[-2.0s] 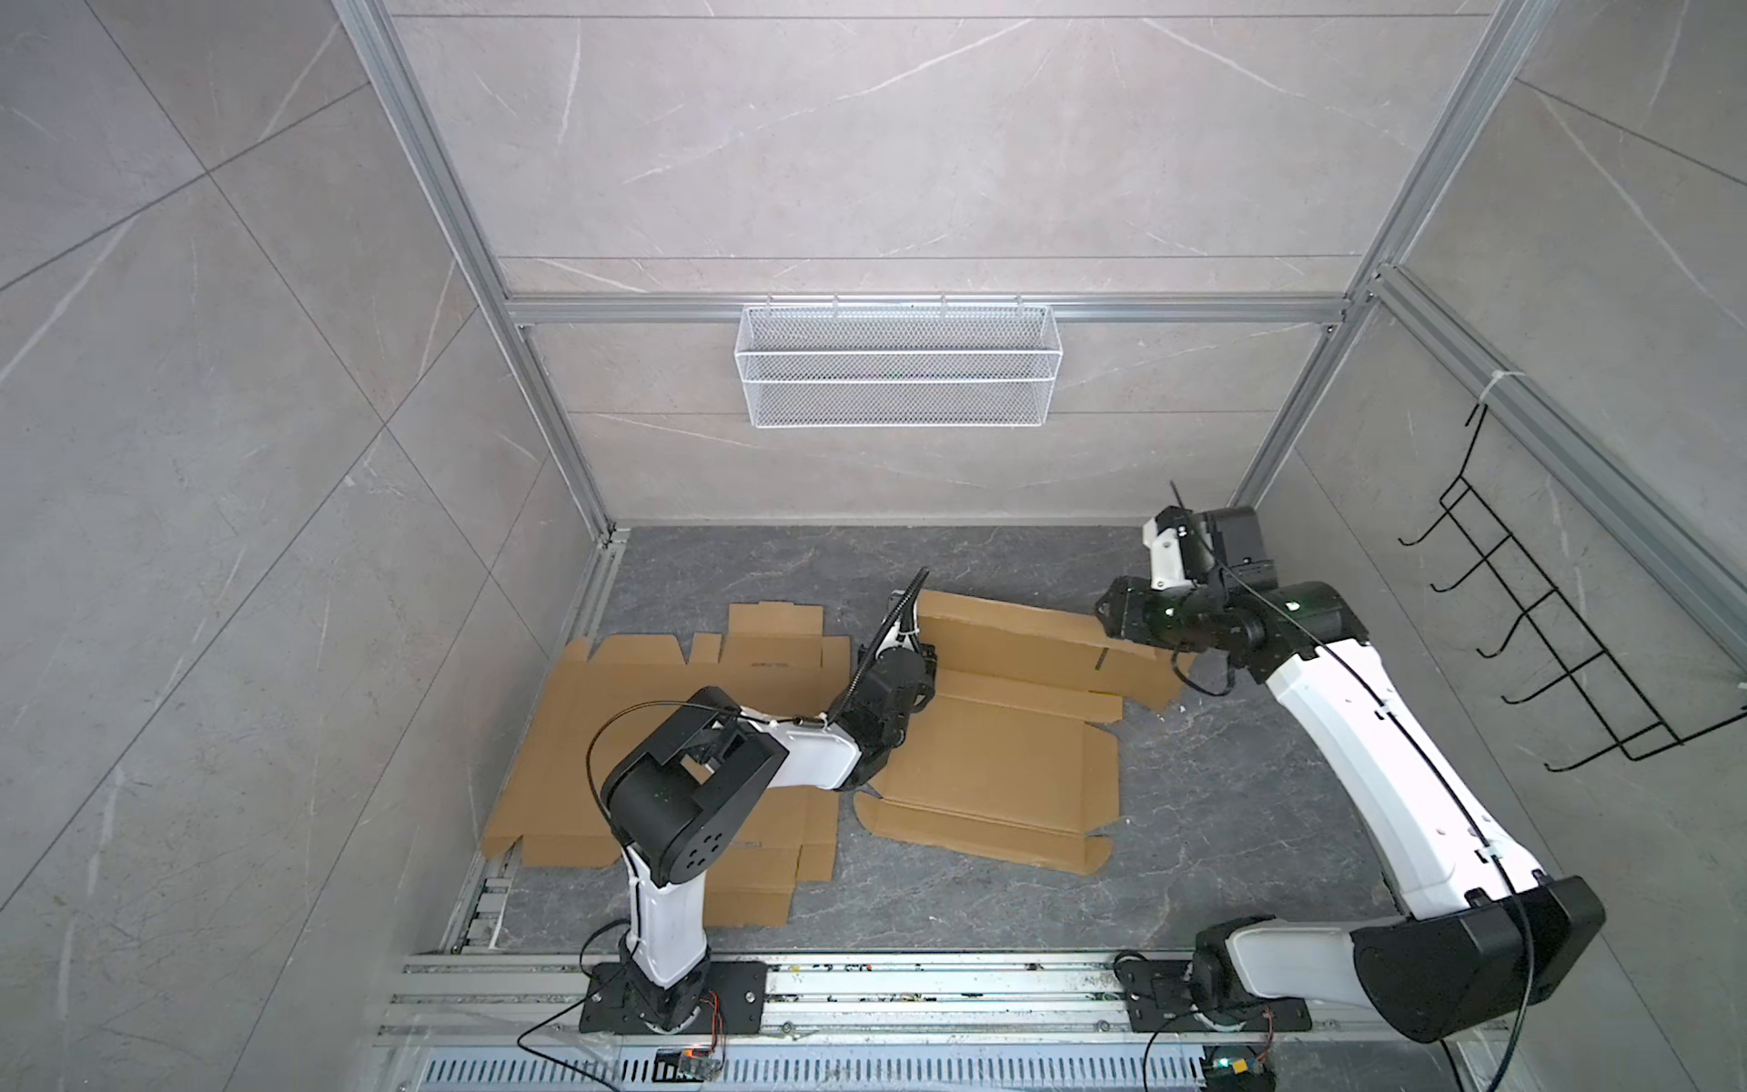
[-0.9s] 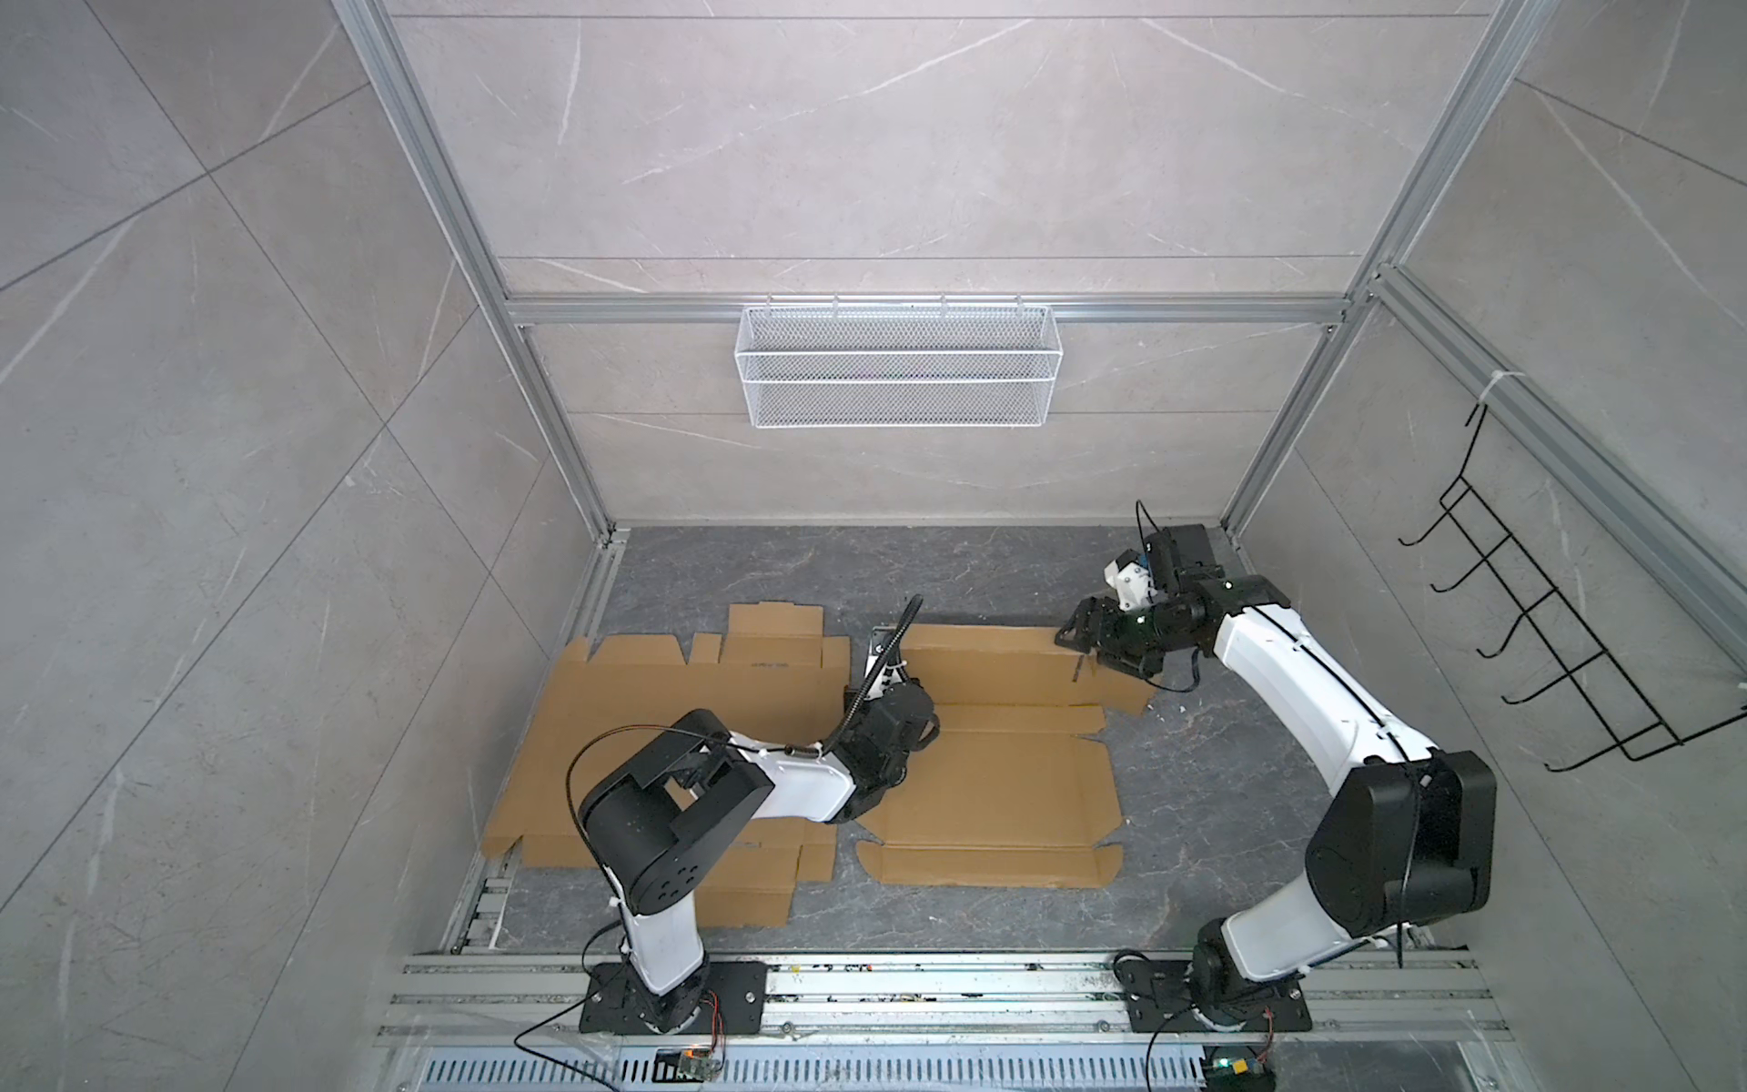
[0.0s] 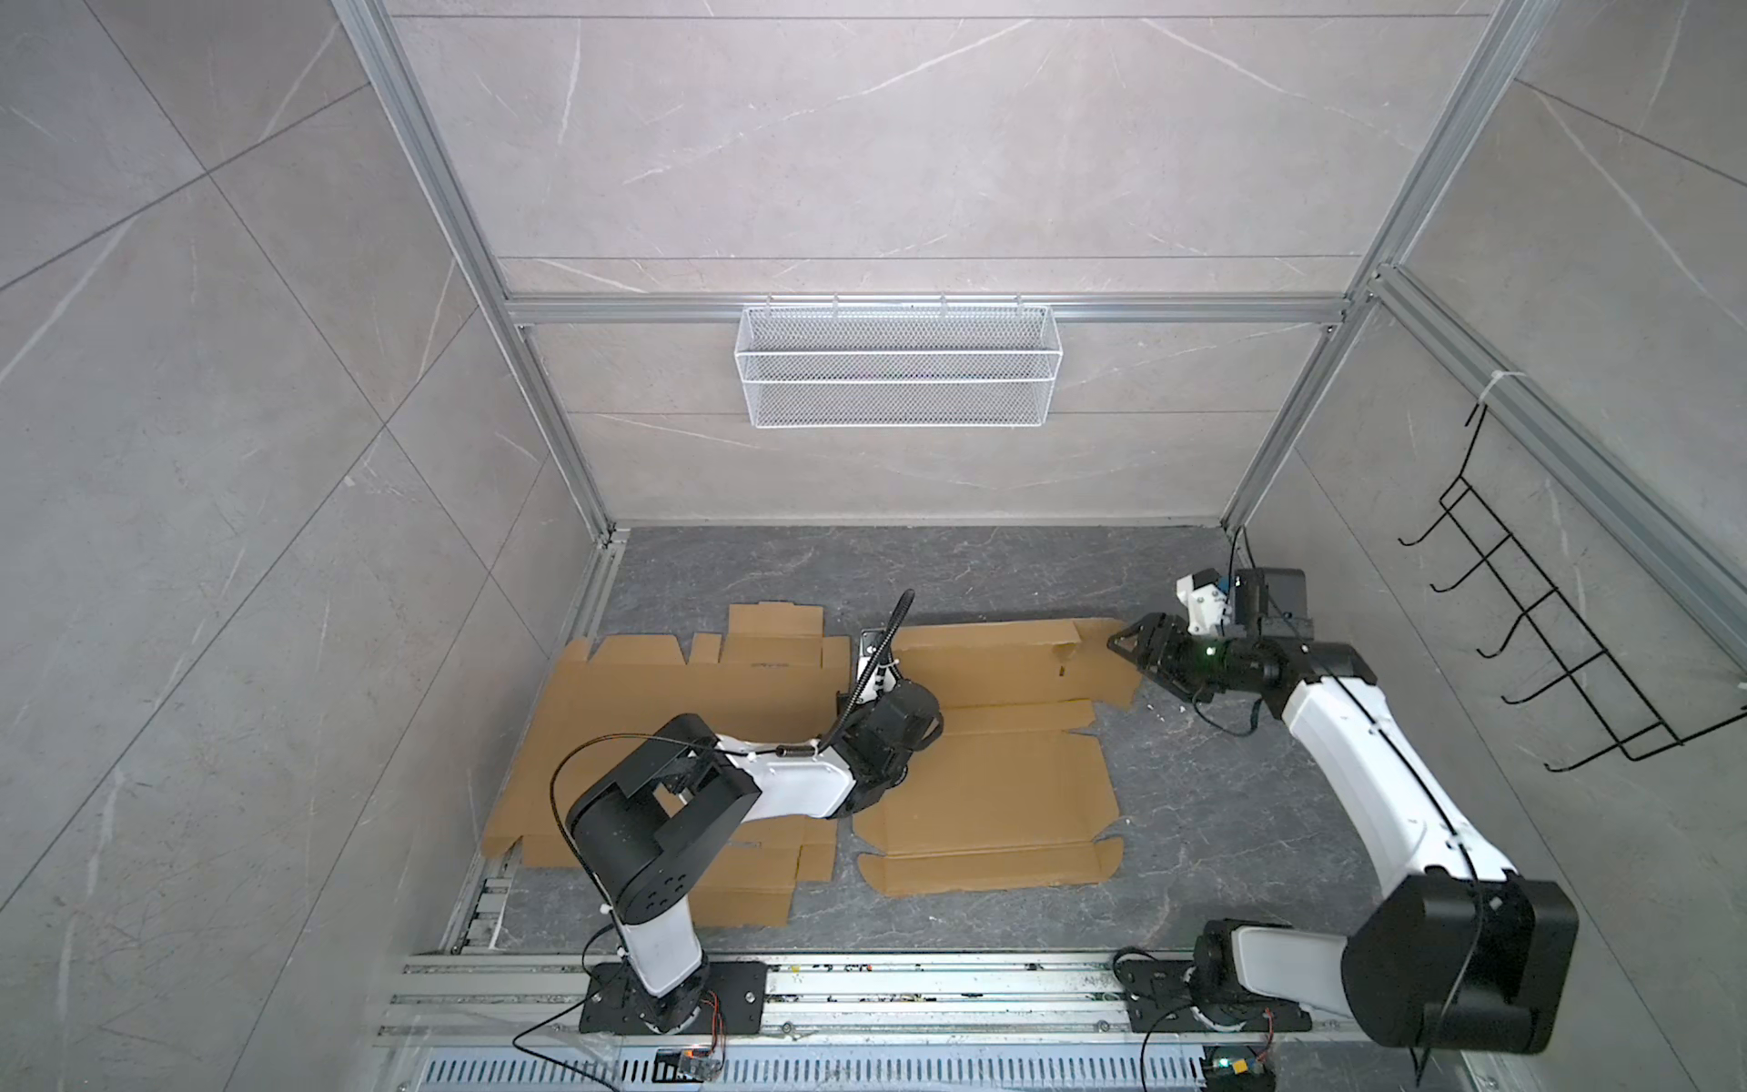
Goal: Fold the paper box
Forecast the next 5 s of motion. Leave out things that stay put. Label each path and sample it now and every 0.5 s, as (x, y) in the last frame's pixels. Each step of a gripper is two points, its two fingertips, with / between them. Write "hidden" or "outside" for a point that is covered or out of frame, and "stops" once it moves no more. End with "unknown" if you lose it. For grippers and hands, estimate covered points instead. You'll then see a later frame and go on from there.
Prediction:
left gripper: (914, 707)/(925, 715) (927, 689)/(938, 697) (923, 682)/(934, 691) (923, 682)/(934, 691) (923, 682)/(934, 691) (923, 682)/(934, 691) (923, 682)/(934, 691) (922, 682)/(933, 690) (908, 672)/(919, 680) stops
right gripper: (1108, 639)/(1125, 655) (1089, 719)/(1102, 736) (1078, 710)/(1086, 729) (1073, 715)/(1080, 734) (1058, 711)/(1064, 733) (1047, 709)/(1053, 731) (1076, 735)/(1086, 754) (1082, 746)/(1088, 765) (1106, 677)/(1114, 697) (1106, 625)/(1118, 645) (1091, 631)/(1108, 650)

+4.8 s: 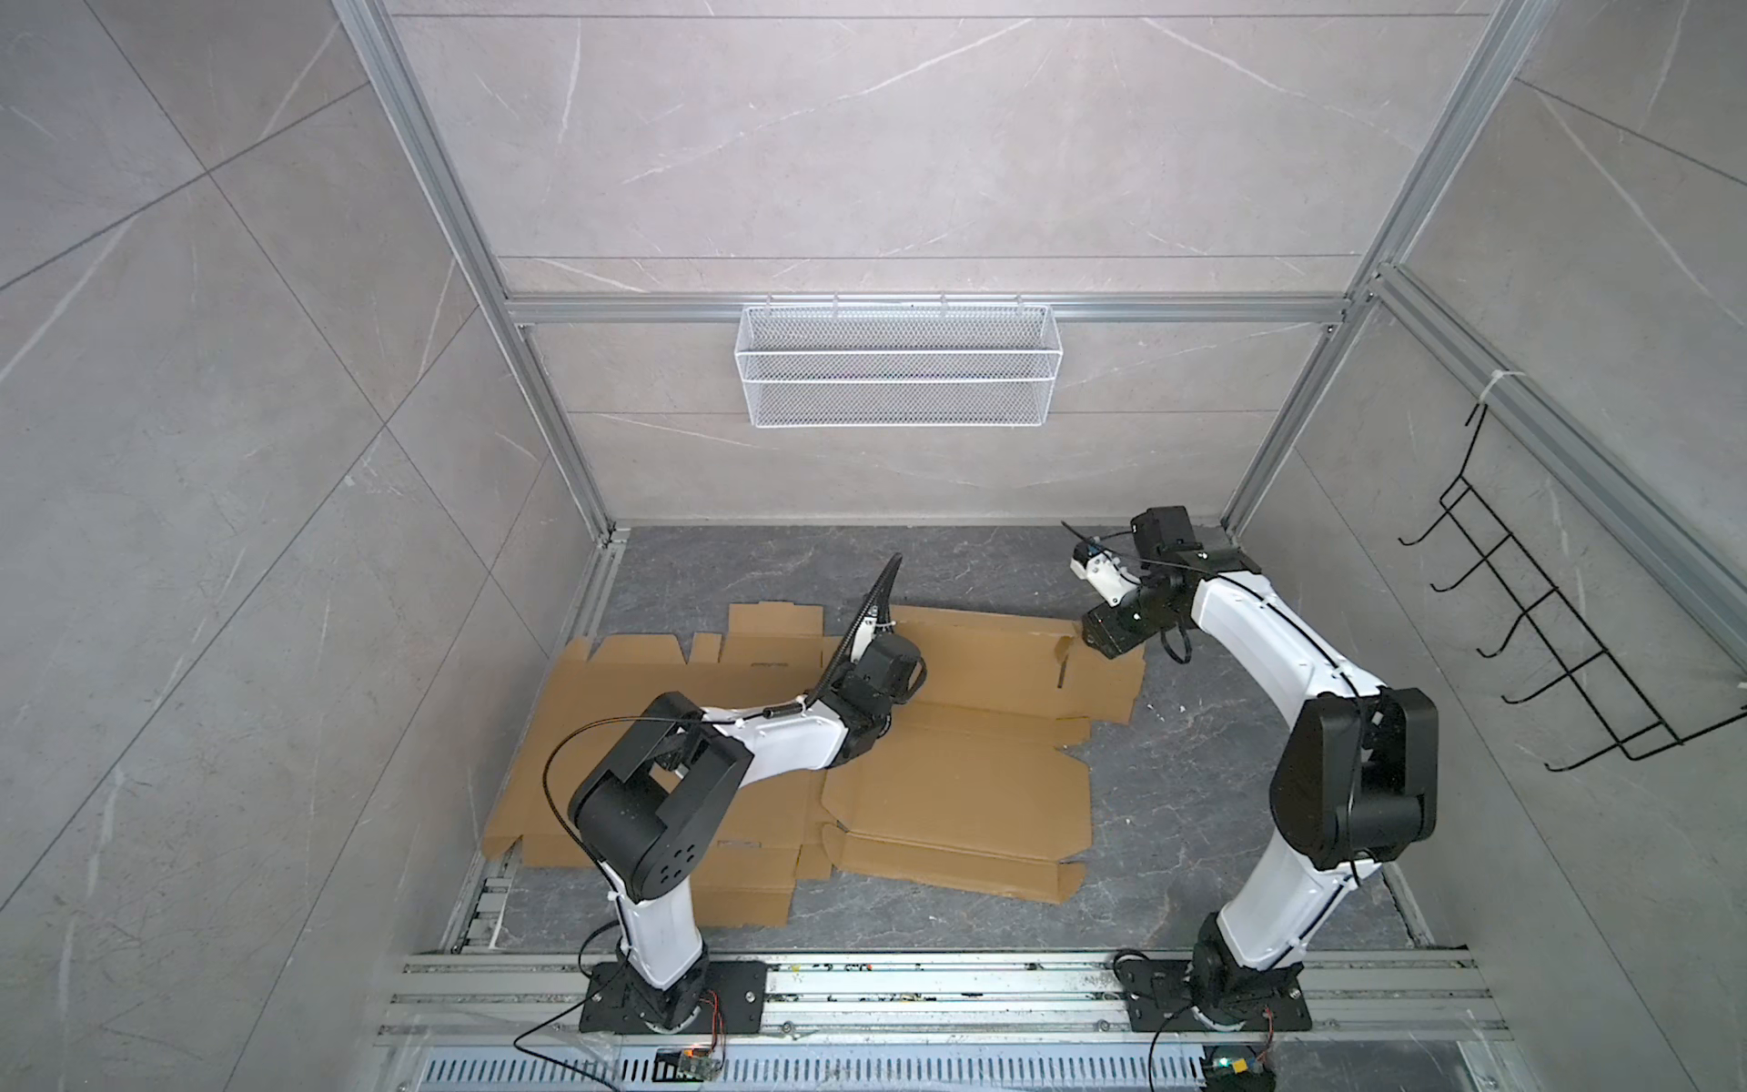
right gripper: (1084, 631)/(1100, 650) (1100, 631)/(1117, 650) (1108, 650)/(1122, 671) (1108, 660)/(1121, 685) (1106, 669)/(1118, 696) (1084, 681)/(1095, 708) (1072, 692)/(1079, 719) (1066, 688)/(1080, 715) (1086, 658)/(1107, 685) (1143, 632)/(1162, 657) (1152, 637)/(1161, 664)

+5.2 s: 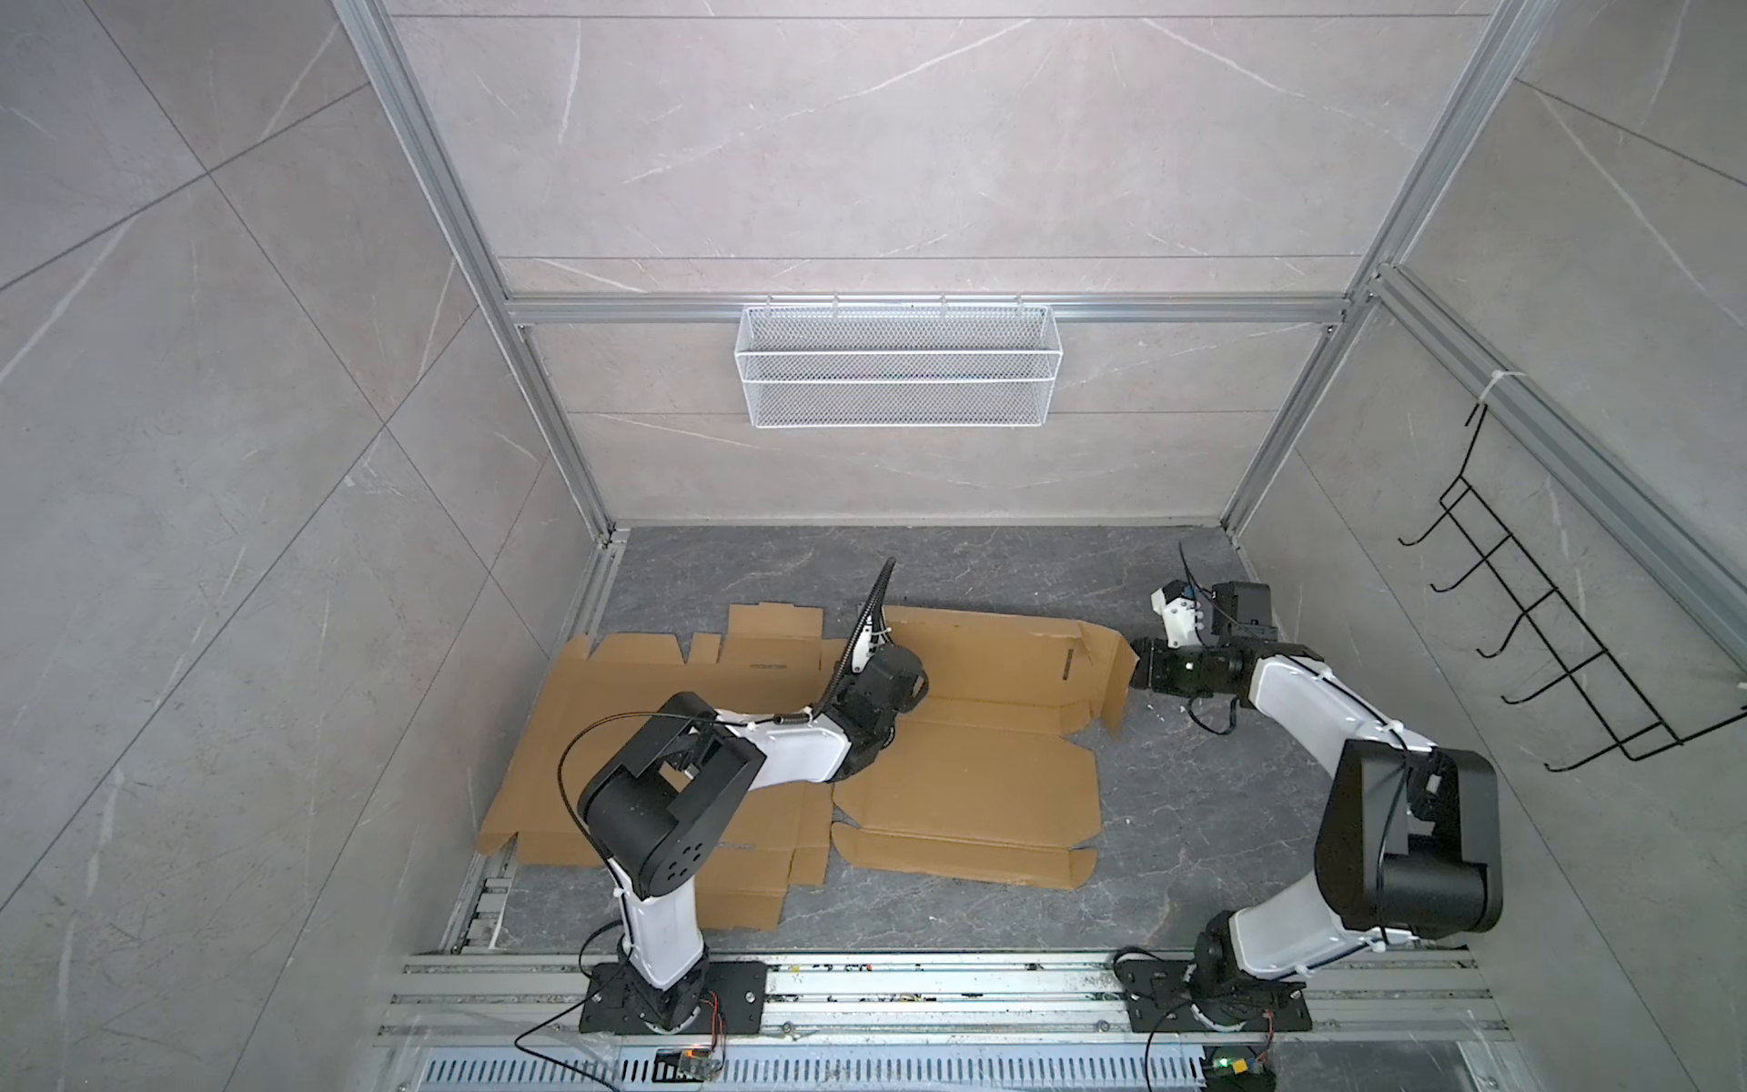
left gripper: (901, 674)/(912, 682) (901, 673)/(912, 681) (901, 669)/(912, 678) (901, 666)/(912, 674) (901, 664)/(912, 672) (902, 667)/(913, 675) (902, 670)/(913, 678) (893, 673)/(904, 680) (877, 671)/(889, 676) (862, 663)/(875, 666) (856, 664)/(870, 667)
right gripper: (1130, 647)/(1133, 677) (1080, 668)/(1099, 691) (1062, 664)/(1078, 691) (1054, 661)/(1070, 688) (1056, 663)/(1068, 688) (1056, 668)/(1067, 690) (1058, 673)/(1069, 692) (1068, 674)/(1078, 695) (1093, 665)/(1101, 689) (1125, 645)/(1133, 674) (1113, 658)/(1125, 685)

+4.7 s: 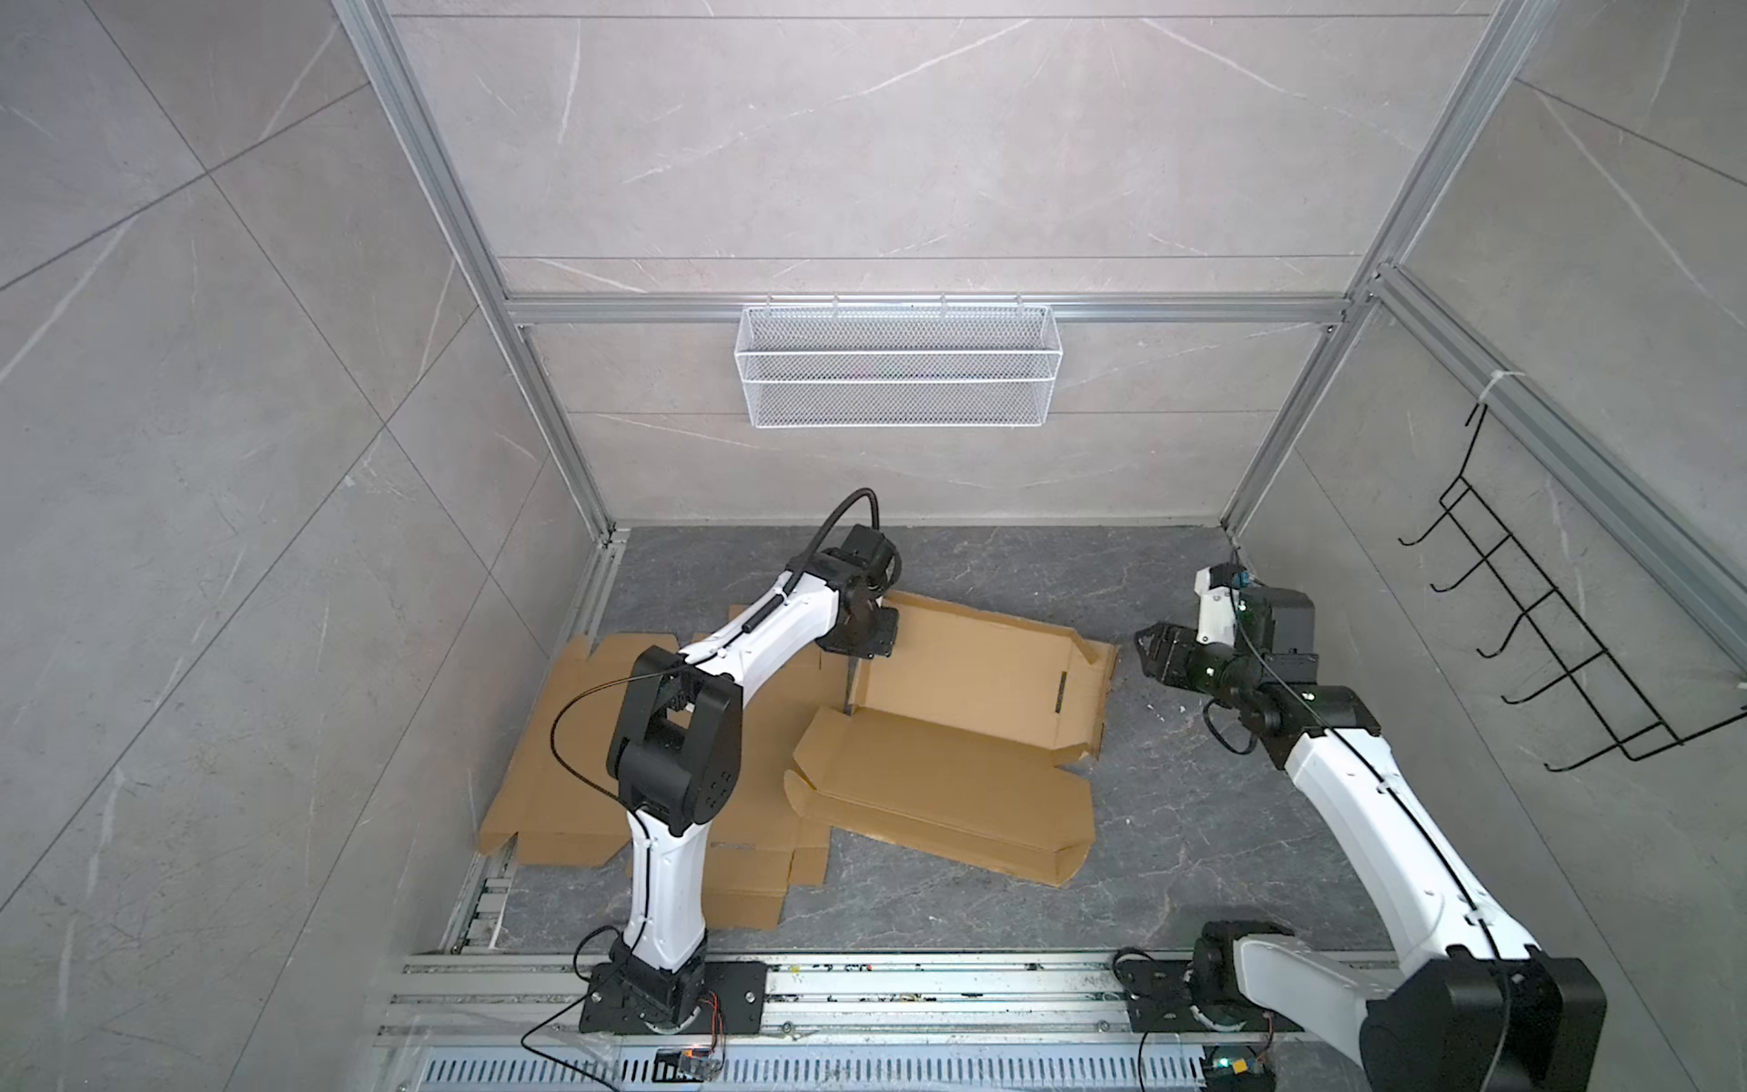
right gripper: (1136, 639)/(1144, 669) (1102, 667)/(1115, 692) (1069, 696)/(1087, 716) (1065, 703)/(1084, 722) (1091, 697)/(1111, 718) (1107, 702)/(1128, 723) (1087, 711)/(1104, 732) (1063, 710)/(1079, 732) (1044, 708)/(1064, 729) (1029, 706)/(1049, 724) (1031, 722)/(1050, 731)

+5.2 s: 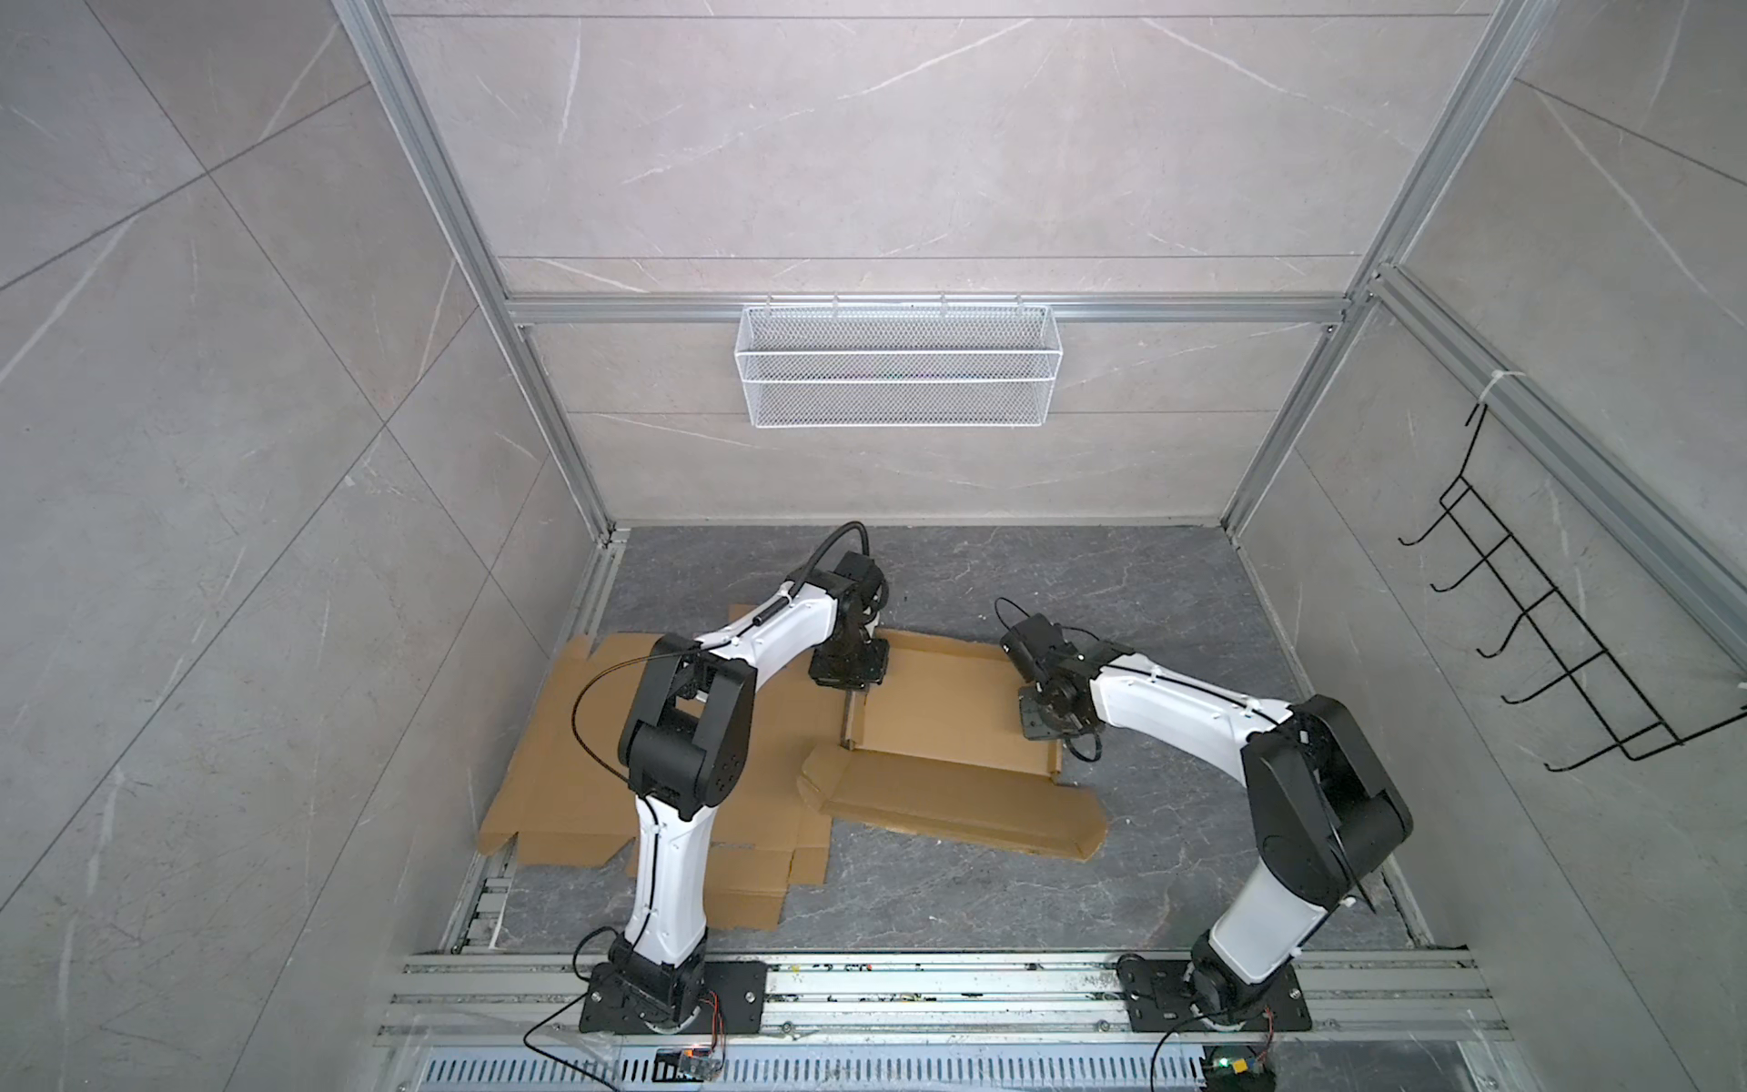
brown cardboard box: (953, 740) (954, 740) (952, 742) (947, 739) (944, 738) (944, 740) (954, 719) (958, 676) (991, 674) stops
left gripper: (852, 691)/(865, 693) (853, 691)/(867, 693) (856, 693)/(870, 695) (860, 686)/(874, 690) (863, 680)/(877, 685) (865, 680)/(879, 685) (885, 633)/(898, 638) (877, 579)/(889, 584) (835, 602)/(848, 603) (817, 649)/(827, 643) (831, 713)/(839, 696)
right gripper: (1035, 732)/(1054, 734) (1038, 738)/(1057, 741) (1036, 737)/(1055, 740) (1041, 708)/(1054, 723) (1024, 686)/(1035, 707) (972, 682)/(988, 693) (1001, 689)/(1014, 699) (1045, 709)/(1059, 720) (1065, 726)/(1079, 739) (1068, 669)/(1082, 681) (1066, 633)/(1080, 644)

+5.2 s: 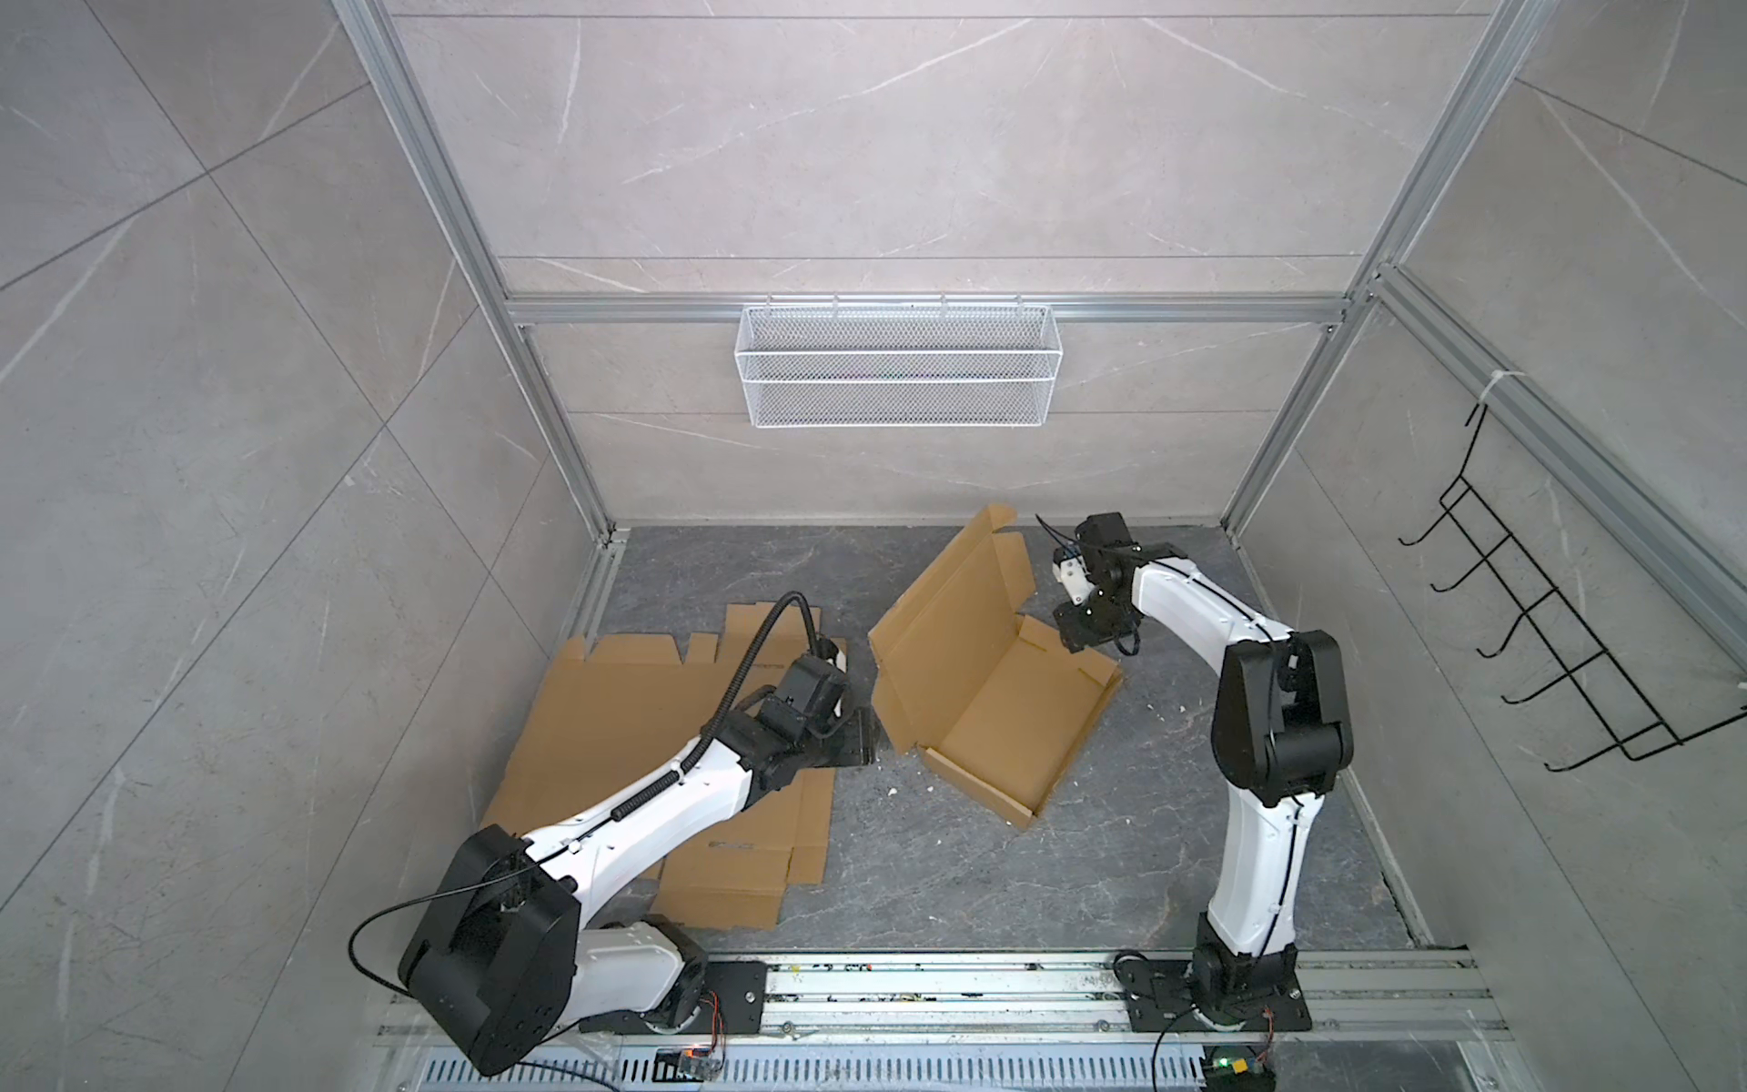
left gripper: (863, 753)/(871, 729) (859, 744)/(865, 716) (833, 707)/(841, 676) (829, 657)/(837, 625) (866, 602)/(873, 572) (891, 609)/(899, 582) (893, 608)/(901, 584) (893, 607)/(904, 585) (894, 612)/(906, 591) (904, 628)/(917, 595) (909, 622)/(923, 584)
right gripper: (1062, 636)/(1075, 647) (1060, 661)/(1073, 669) (1077, 709)/(1090, 721) (1098, 664)/(1110, 685) (1110, 605)/(1127, 632) (1107, 611)/(1126, 636) (1091, 618)/(1115, 643) (1089, 624)/(1110, 649) (1091, 635)/(1106, 660) (1100, 658)/(1106, 682) (1097, 655)/(1108, 674)

